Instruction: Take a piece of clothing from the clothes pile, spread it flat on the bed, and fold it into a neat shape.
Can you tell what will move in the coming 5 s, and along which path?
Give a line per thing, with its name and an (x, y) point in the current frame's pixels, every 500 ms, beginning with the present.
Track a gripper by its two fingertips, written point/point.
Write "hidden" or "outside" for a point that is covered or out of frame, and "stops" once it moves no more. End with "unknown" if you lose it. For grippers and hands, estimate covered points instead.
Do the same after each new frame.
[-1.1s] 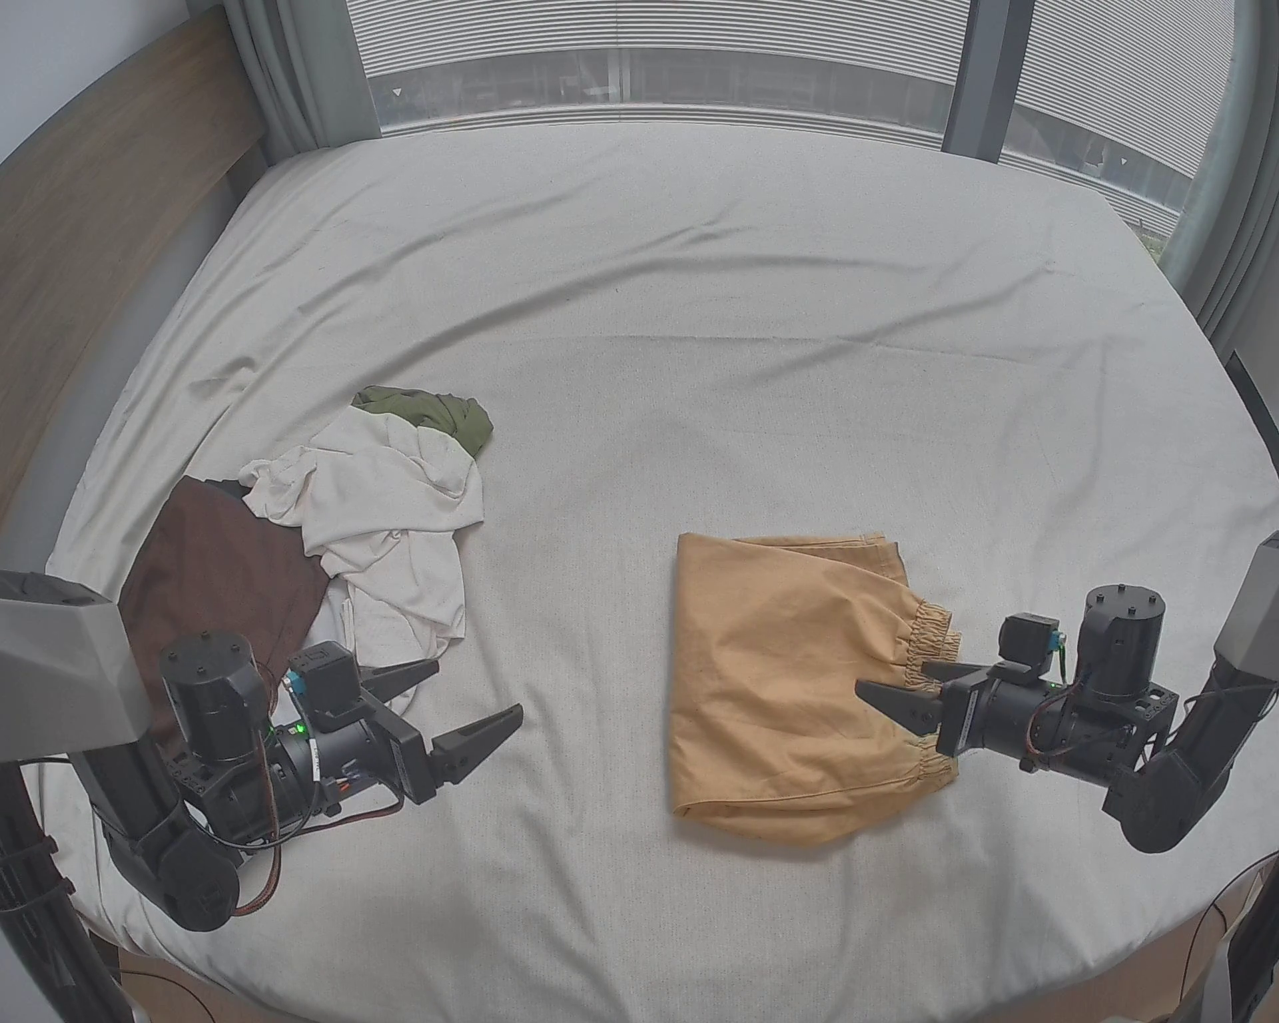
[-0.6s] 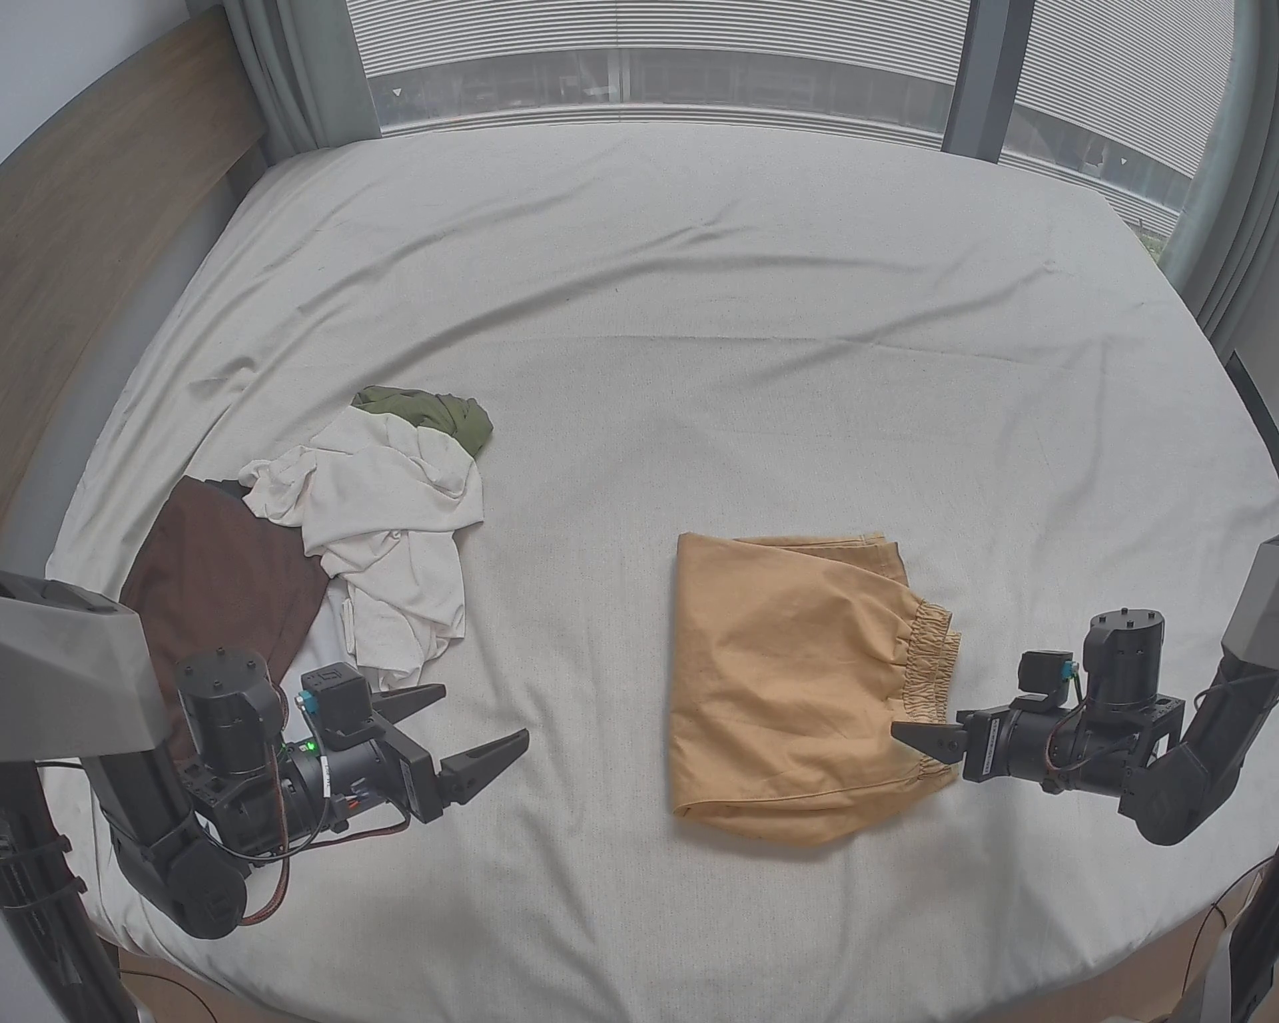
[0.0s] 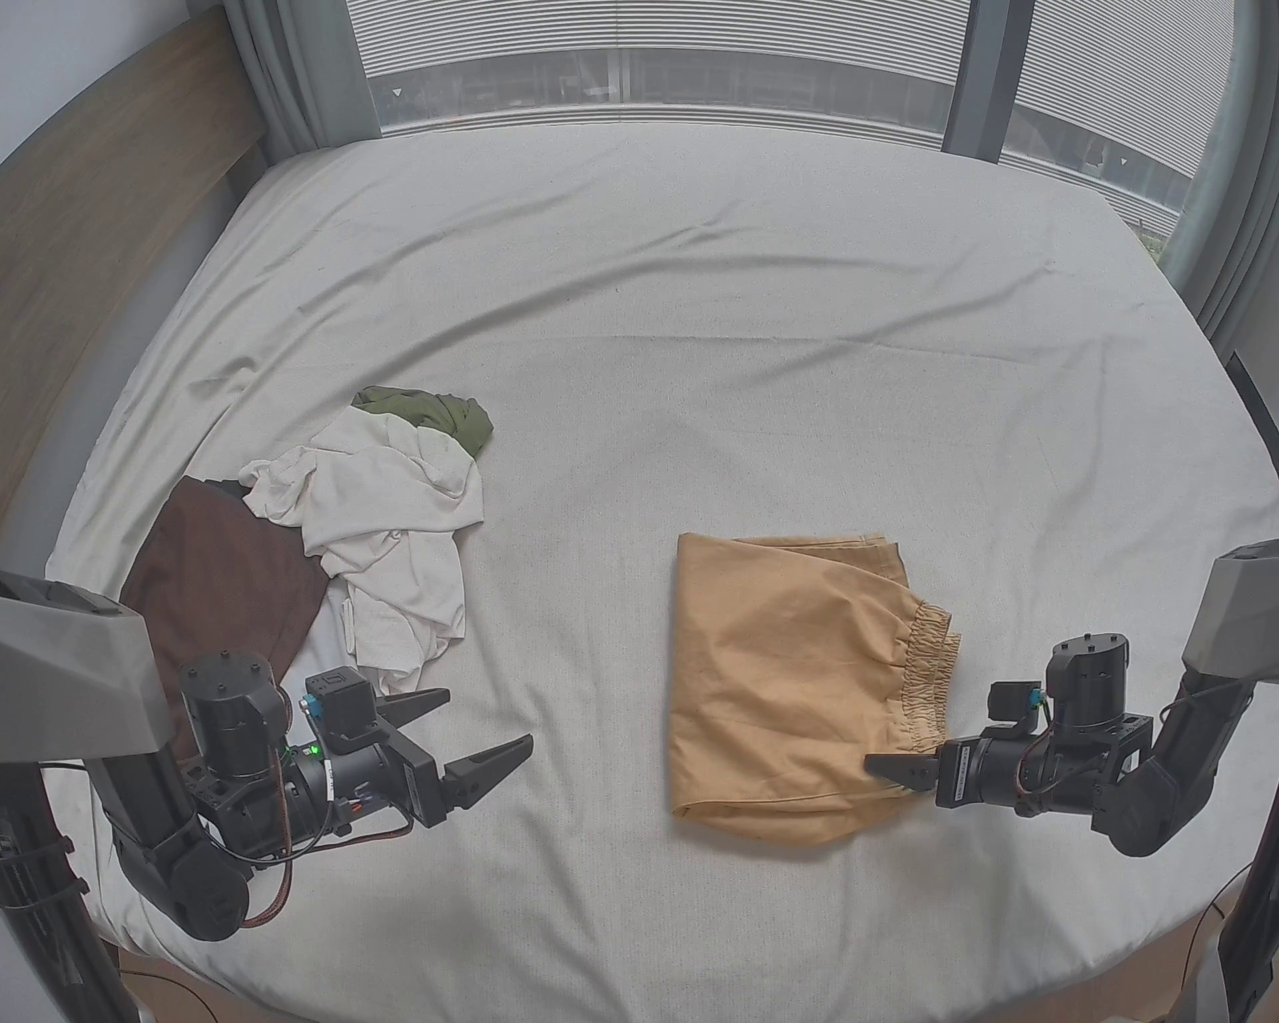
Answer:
folded tan shorts: (799, 687) (797, 687) (794, 687) (791, 685) (781, 675) (767, 651) (747, 583) (726, 482) (704, 399) (687, 342) (674, 424)
robot's right gripper: (863, 757)/(928, 750) (835, 742)/(895, 744) (828, 738)/(889, 739) (849, 736)/(861, 736) (825, 697)/(837, 698) (814, 625)/(825, 626) (785, 518)/(797, 522) (767, 383)/(780, 392) (744, 304)/(757, 315) (712, 258)/(726, 270) (701, 404)/(713, 414)

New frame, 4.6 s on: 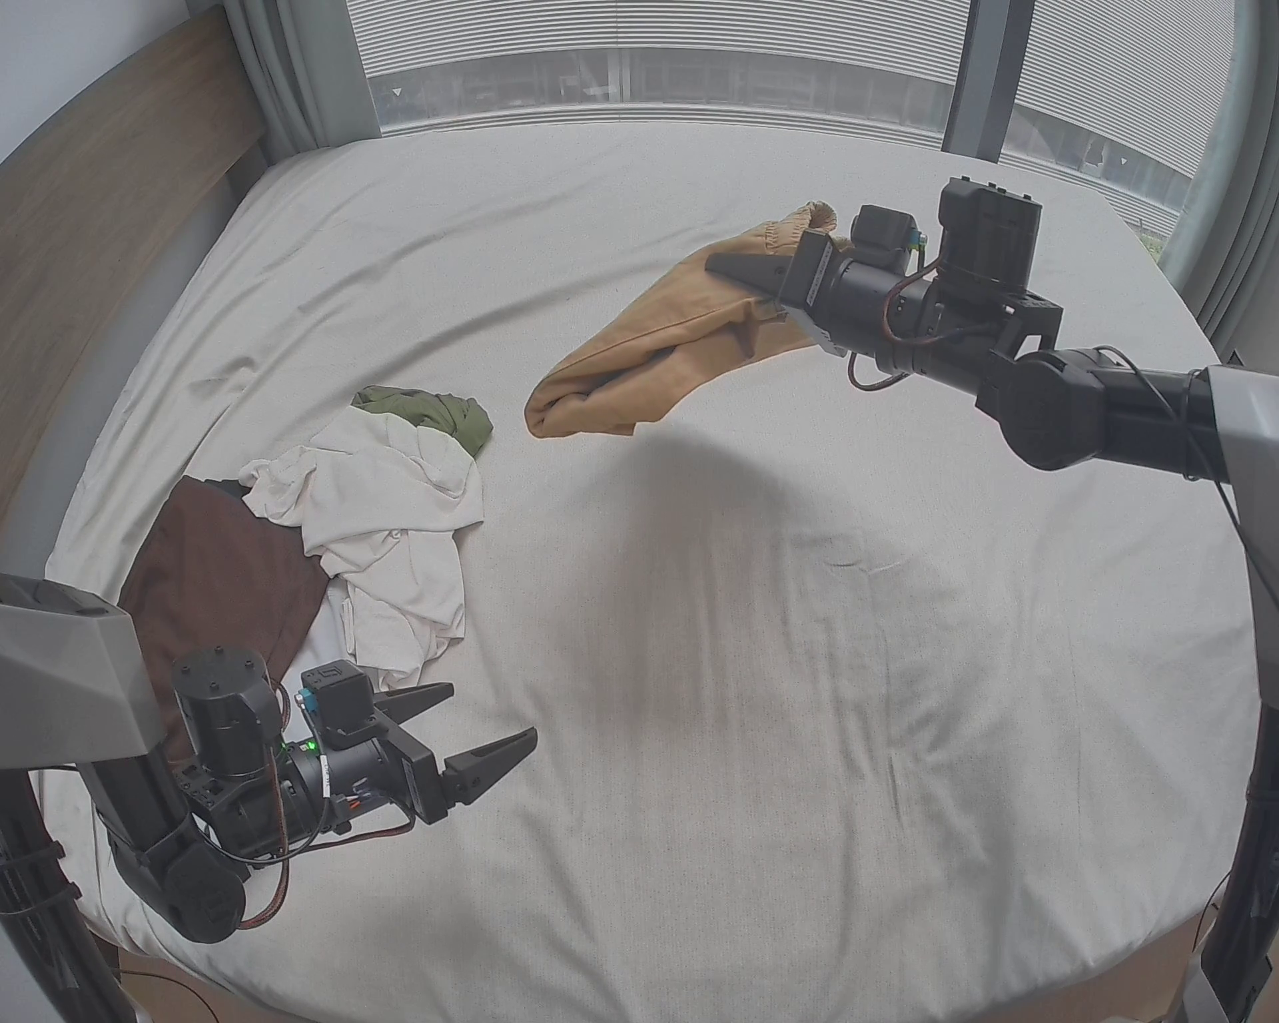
folded tan shorts: (683, 332) (672, 447) (676, 474) (682, 485) (692, 499) stops
robot's left gripper: (452, 687)/(531, 734) (451, 695)/(530, 740) (450, 696)/(529, 740) (451, 695)/(529, 738) (450, 695)/(529, 739) (453, 696)/(531, 740) (435, 627)/(505, 666) (418, 675)/(461, 793) (288, 841)/(336, 959) (157, 891)/(230, 971) (50, 840)/(140, 892)
robot's right gripper: (711, 254)/(723, 265) (704, 433)/(716, 442) (724, 442)/(737, 450) (731, 489)/(749, 499) (730, 493)/(793, 526) (809, 476)/(874, 507) (892, 550)/(950, 547) (999, 682)/(1046, 631) (1128, 801)/(1158, 723) (1179, 881)/(1229, 805) (1220, 836)/outside

